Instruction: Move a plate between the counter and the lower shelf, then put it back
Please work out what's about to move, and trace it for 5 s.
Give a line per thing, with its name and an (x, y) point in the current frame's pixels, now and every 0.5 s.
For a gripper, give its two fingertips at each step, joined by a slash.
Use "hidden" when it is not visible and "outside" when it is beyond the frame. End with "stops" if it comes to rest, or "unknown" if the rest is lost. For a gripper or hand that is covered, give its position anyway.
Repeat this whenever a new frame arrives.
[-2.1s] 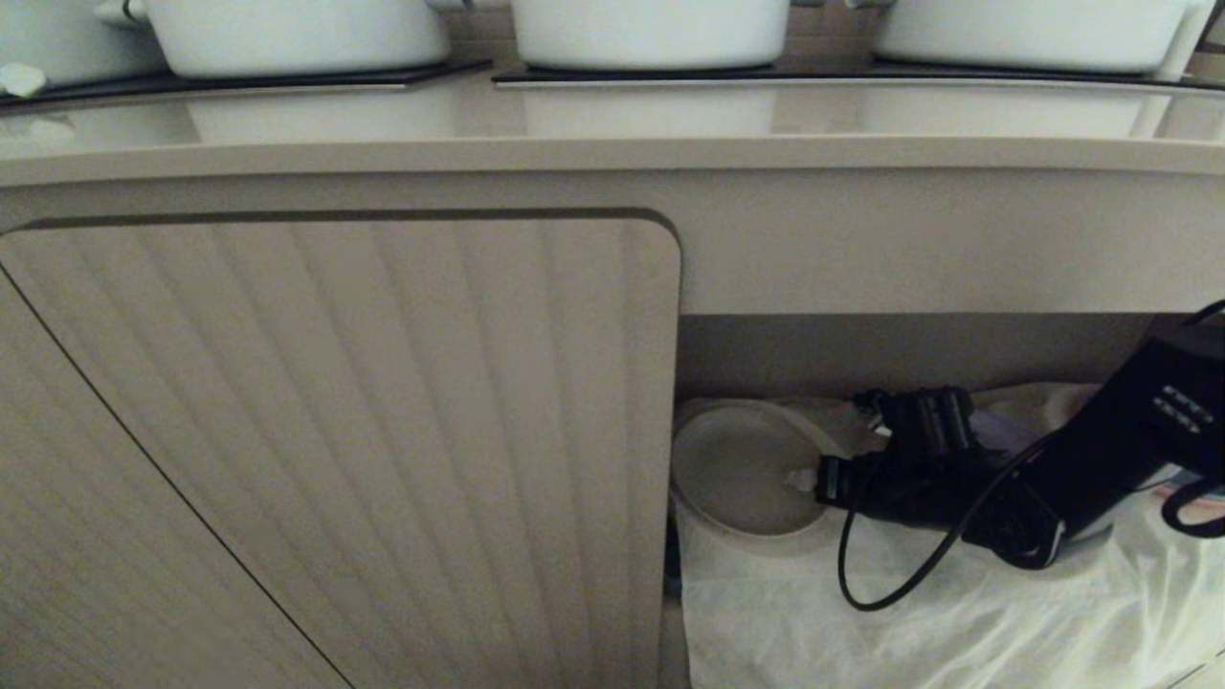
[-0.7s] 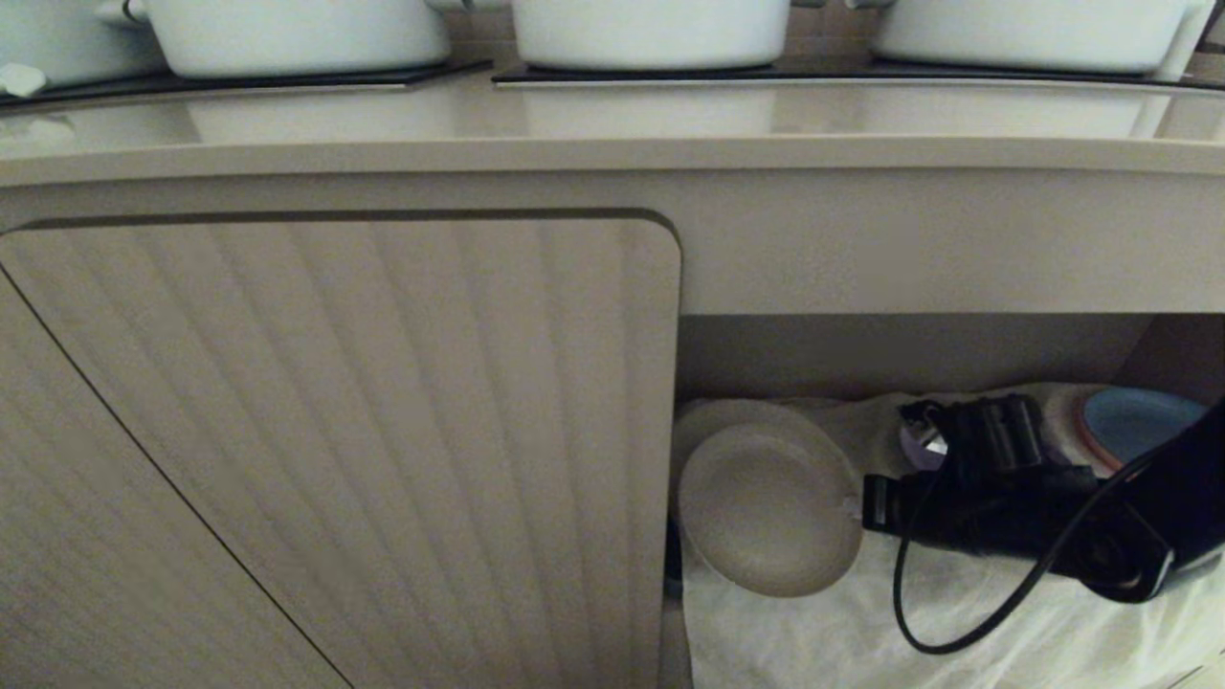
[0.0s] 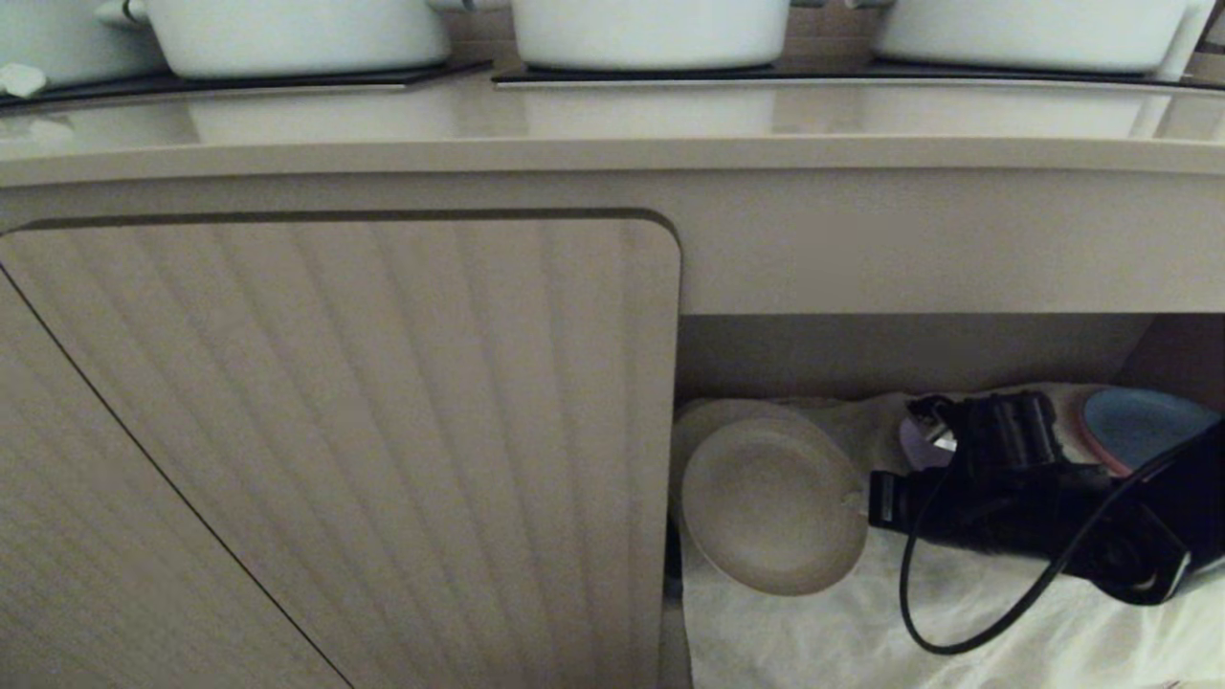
beige plate: (775, 505) (764, 494) (766, 490) (766, 490) (766, 490) (766, 490) (766, 490) (764, 490) stops
black gripper with white fingers: (844, 500)/(846, 507) (825, 485)/(827, 492) (819, 492)/(821, 500) (801, 481)/(807, 503) (798, 470)/(806, 498) (787, 471)/(794, 498) (773, 474)/(781, 499) (774, 476)/(779, 496) (790, 478)/(792, 488) (796, 477)/(797, 485) (807, 474)/(809, 481)

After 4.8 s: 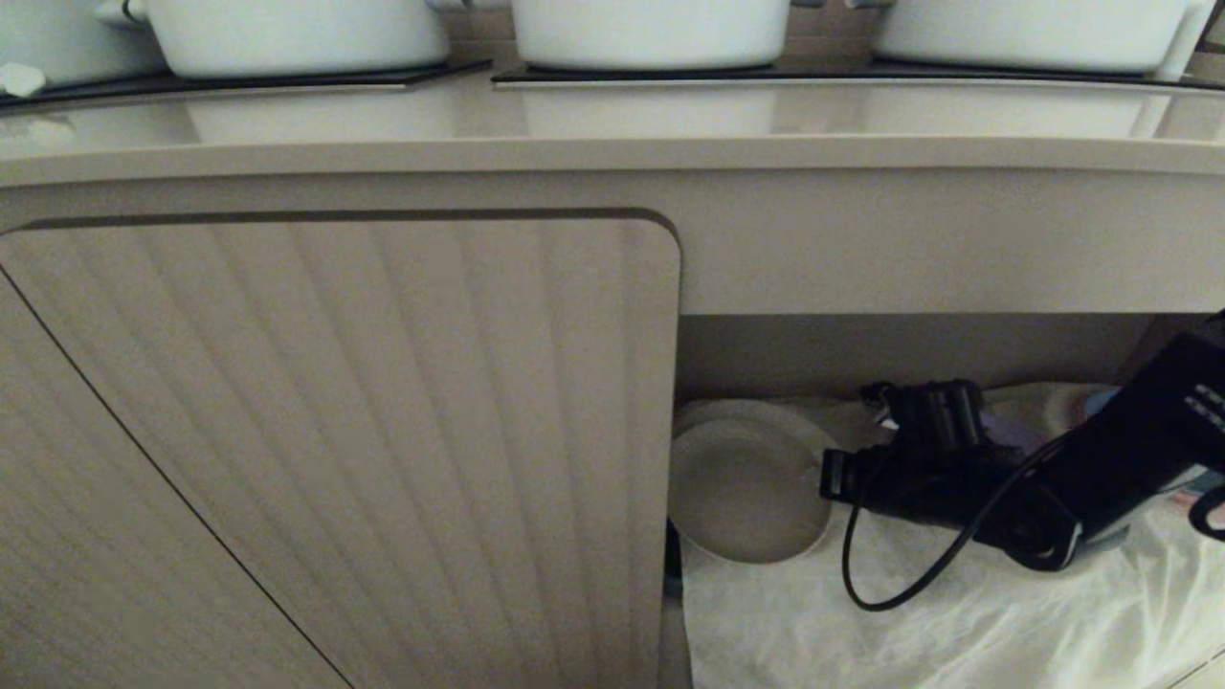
beige plate: (750, 490) (761, 493) (783, 515) (808, 566) (840, 616) (889, 664) (925, 684) hidden hidden (949, 687) (951, 687)
black gripper with white fingers: (800, 475)/(802, 482) (819, 474)/(821, 482) (846, 492)/(848, 500) (875, 536)/(877, 545) (910, 583)/(912, 592) (968, 644)/(970, 653) outside outside outside outside outside

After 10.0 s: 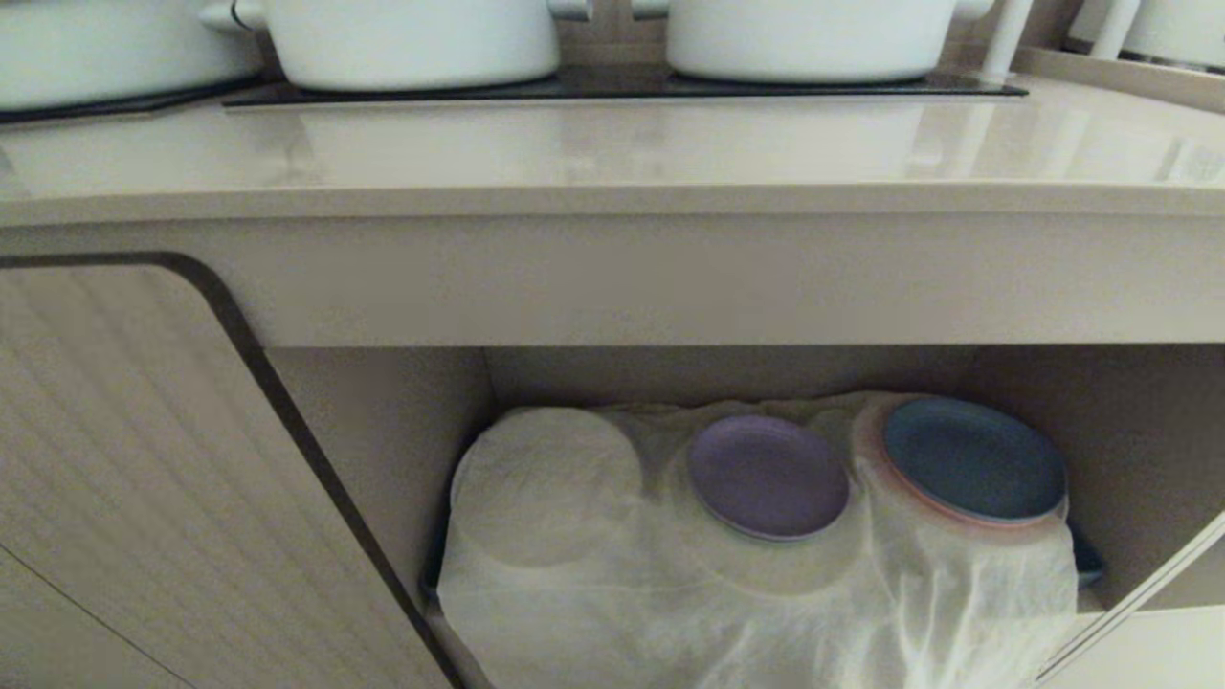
beige plate: hidden hidden hidden hidden hidden (1007, 687) (1007, 683) (966, 648) (872, 545) (794, 477) (739, 452)
black gripper with white fingers: outside outside outside outside outside outside outside (1049, 605)/(1049, 616) (957, 509)/(958, 519) (865, 443)/(867, 452) (804, 429)/(806, 436)

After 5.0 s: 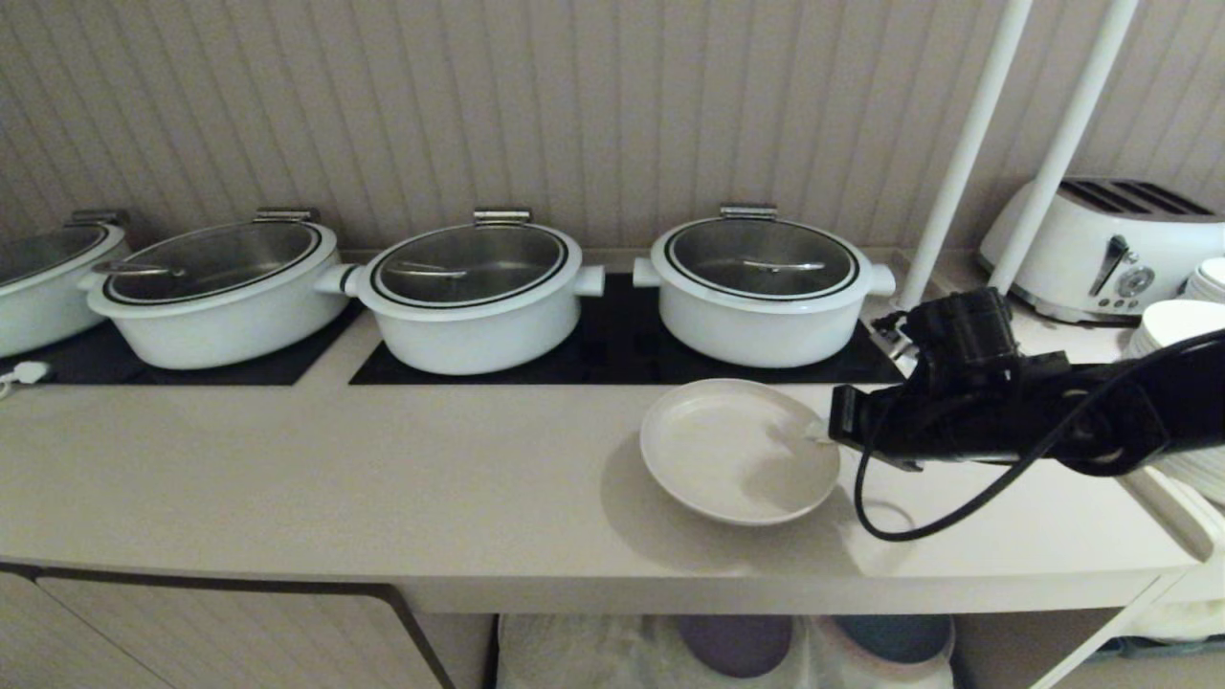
beige plate: (739, 452) (731, 461) (725, 467) stops
black gripper with white fingers: (804, 429)/(806, 436) (793, 439)/(795, 446) (785, 446)/(787, 454) (782, 446)/(785, 456) (770, 444)/(780, 466) (781, 440)/(792, 471) (855, 438)/(865, 477) (974, 440)/(980, 489) (1036, 489)/(1036, 537) (1091, 540)/(1083, 586) (1083, 578)/(1078, 626)

